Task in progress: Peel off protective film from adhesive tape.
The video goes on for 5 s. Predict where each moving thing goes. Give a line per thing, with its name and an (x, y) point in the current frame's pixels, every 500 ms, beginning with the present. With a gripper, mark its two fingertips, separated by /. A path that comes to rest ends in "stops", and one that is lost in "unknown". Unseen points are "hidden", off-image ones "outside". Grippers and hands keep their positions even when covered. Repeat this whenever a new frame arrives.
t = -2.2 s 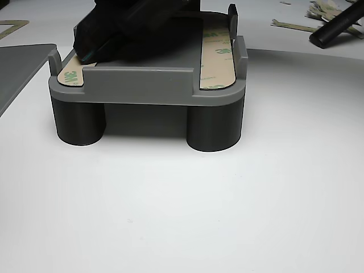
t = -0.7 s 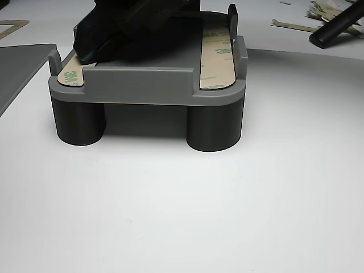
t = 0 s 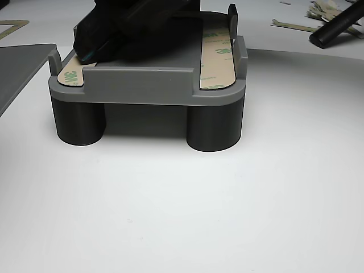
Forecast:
left gripper: outside (2, 46)/(9, 42) (17, 67)/(23, 63) (31, 81)/(38, 77) (44, 87)/(51, 83) (52, 92)/(59, 88) (53, 93)/(61, 90) (54, 95)/(62, 92) (53, 100)/(60, 96) stops

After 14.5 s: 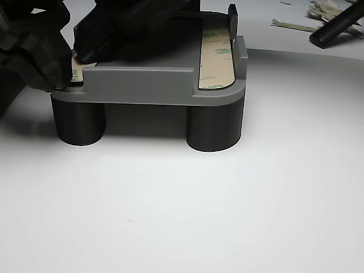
left gripper: (53, 92)/(61, 89) (55, 92)/(63, 89) (57, 92)/(65, 89) (59, 90)/(67, 87) (59, 88)/(66, 84) (58, 86)/(65, 82) (57, 84)/(64, 80) (58, 82)/(65, 78) (60, 80)/(67, 76) (58, 82)/(66, 78) (55, 87)/(63, 83)

